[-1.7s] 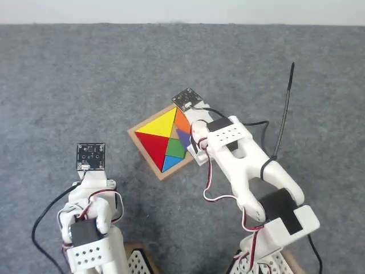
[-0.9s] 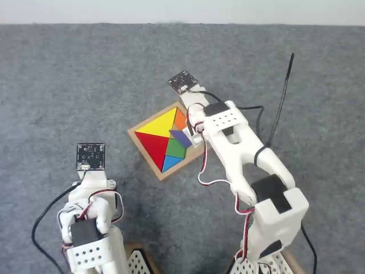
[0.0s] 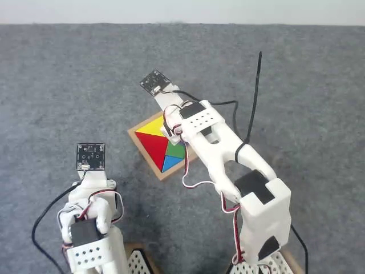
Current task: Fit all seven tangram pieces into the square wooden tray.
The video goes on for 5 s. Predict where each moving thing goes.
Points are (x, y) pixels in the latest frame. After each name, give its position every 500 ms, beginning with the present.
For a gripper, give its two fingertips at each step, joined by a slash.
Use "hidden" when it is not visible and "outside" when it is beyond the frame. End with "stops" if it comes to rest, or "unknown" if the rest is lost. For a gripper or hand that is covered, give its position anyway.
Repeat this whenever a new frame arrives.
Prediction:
right gripper: (172, 127)/(177, 123) (173, 136)/(177, 133) (191, 139)/(195, 136) (200, 138)/(205, 136) (197, 139)/(202, 137) (196, 141)/(200, 138) (194, 142)/(199, 139) (189, 140)/(194, 137) (185, 139)/(189, 136) (182, 139)/(187, 136) (180, 139)/(185, 135)

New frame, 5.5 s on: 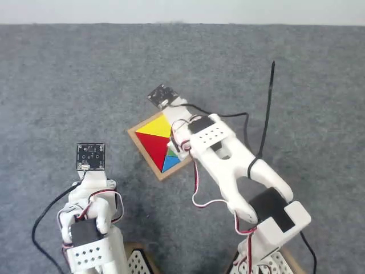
right gripper: (181, 139)/(185, 136) (181, 143)/(186, 139) (184, 139)/(188, 135) (184, 144)/(188, 141) (184, 149)/(188, 146) (183, 150)/(188, 147) (183, 145)/(187, 141) (190, 140)/(195, 137) (200, 136)/(204, 133) (209, 132)/(214, 129) (210, 136)/(214, 133)

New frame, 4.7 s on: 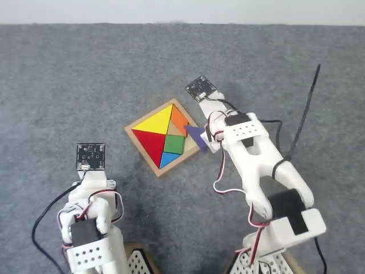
purple triangle piece: (198, 136) (198, 136) (194, 134) hidden hidden (191, 139) hidden hidden (191, 139) stops
right gripper: (210, 134)/(215, 131) (209, 137)/(214, 134) (198, 139)/(202, 136) (191, 140)/(196, 137) (189, 133)/(193, 130) (186, 129)/(191, 126) (185, 129)/(190, 126) (189, 124)/(193, 121) (197, 129)/(201, 126) (212, 148)/(217, 145) (221, 159)/(226, 156)

